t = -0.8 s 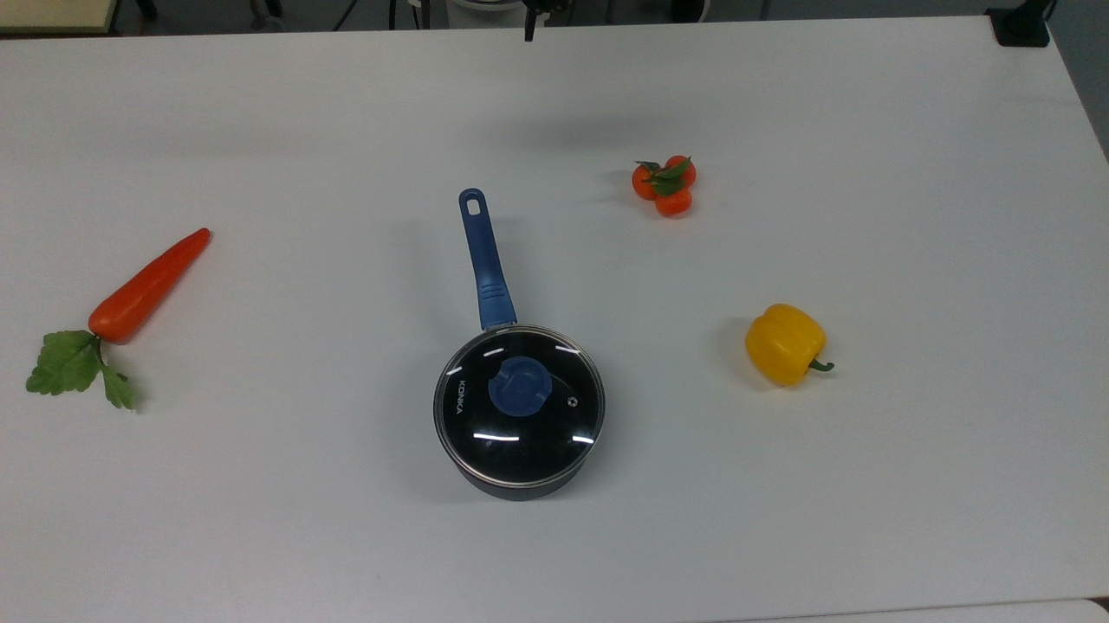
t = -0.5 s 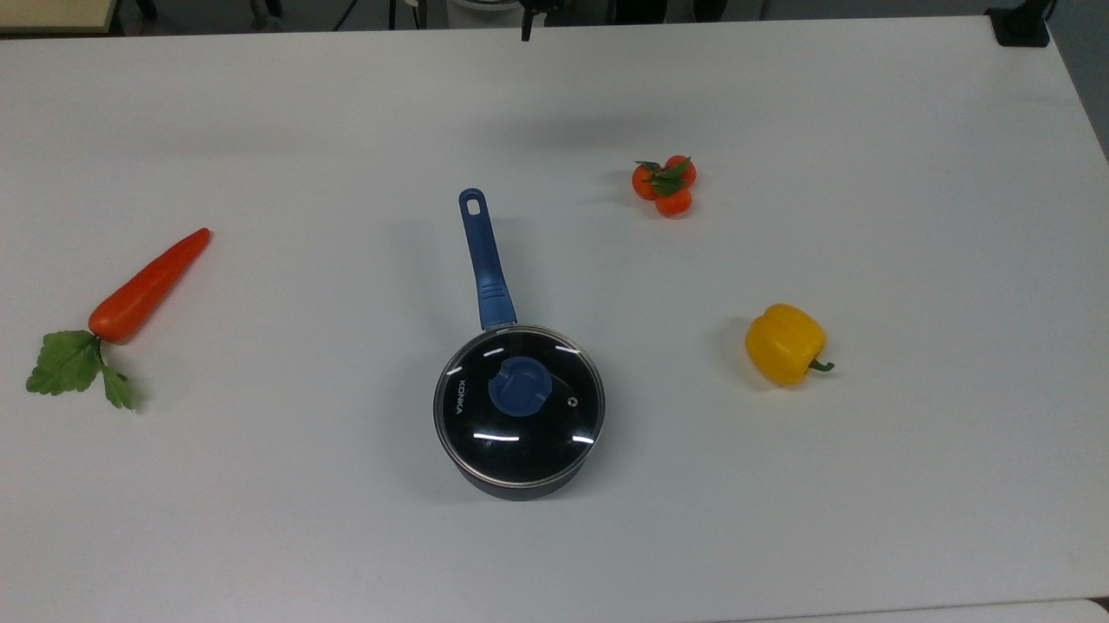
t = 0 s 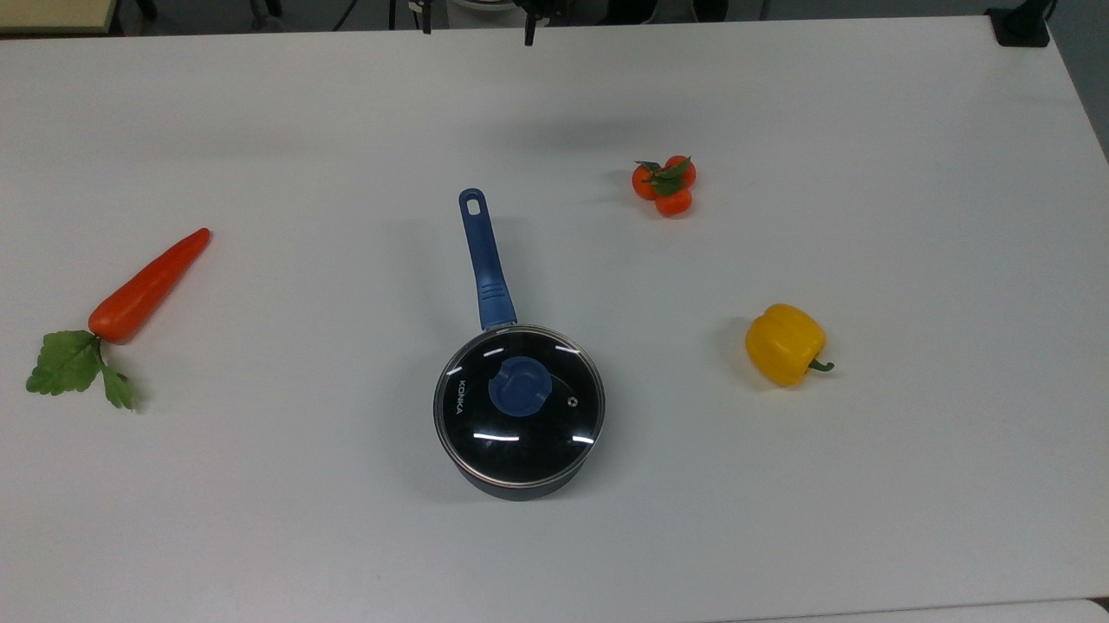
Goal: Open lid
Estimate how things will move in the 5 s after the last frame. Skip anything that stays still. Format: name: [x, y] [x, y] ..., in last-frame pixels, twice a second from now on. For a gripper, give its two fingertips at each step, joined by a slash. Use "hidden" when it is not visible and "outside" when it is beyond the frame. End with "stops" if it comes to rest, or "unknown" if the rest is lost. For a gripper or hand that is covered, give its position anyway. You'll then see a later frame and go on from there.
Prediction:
glass lid with blue knob: [520, 405] [520, 405] [520, 405] [520, 405] [520, 405] [520, 405] [519, 407] [512, 398] [440, 354] [364, 315] [332, 300]
gripper: [433, 27]/[525, 37] [459, 102]/[555, 120] [461, 239]/[547, 271] [488, 329]/[574, 353] [485, 362]/[570, 386] [490, 373]/[558, 391] [497, 377]/[552, 392] [495, 371]/[552, 385] [428, 318]/[484, 336] [310, 273]/[358, 296] [308, 268]/[353, 288]

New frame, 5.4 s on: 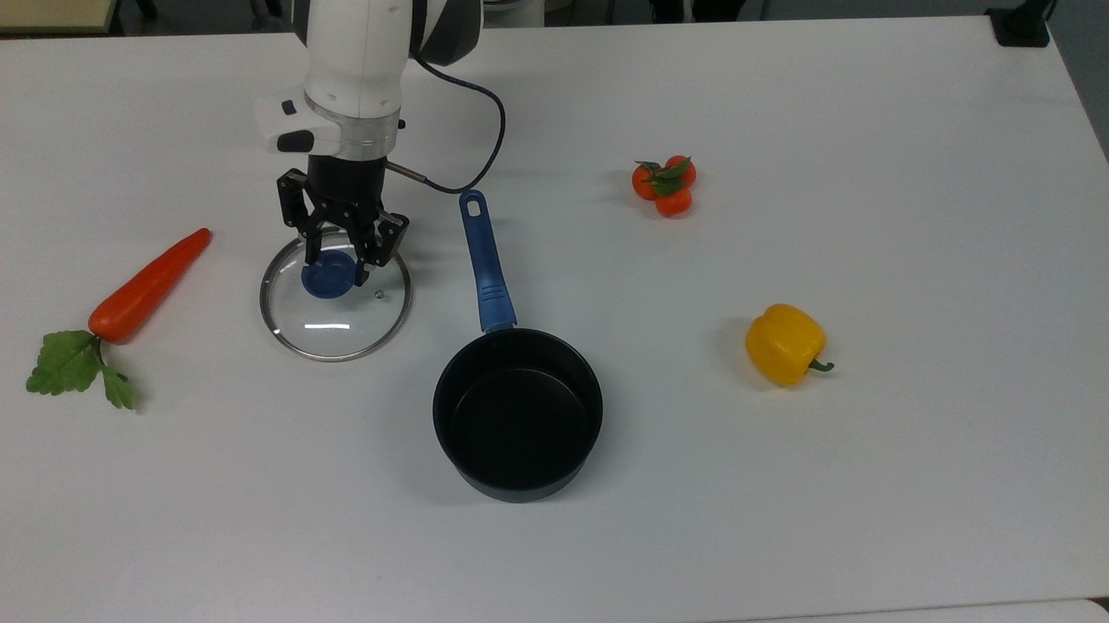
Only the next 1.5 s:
glass lid with blue knob: [336, 294] [347, 294] [363, 291] [366, 291]
gripper: [316, 261]/[359, 280] [326, 260]/[368, 279] [344, 244]/[403, 271] [298, 208]/[369, 249]

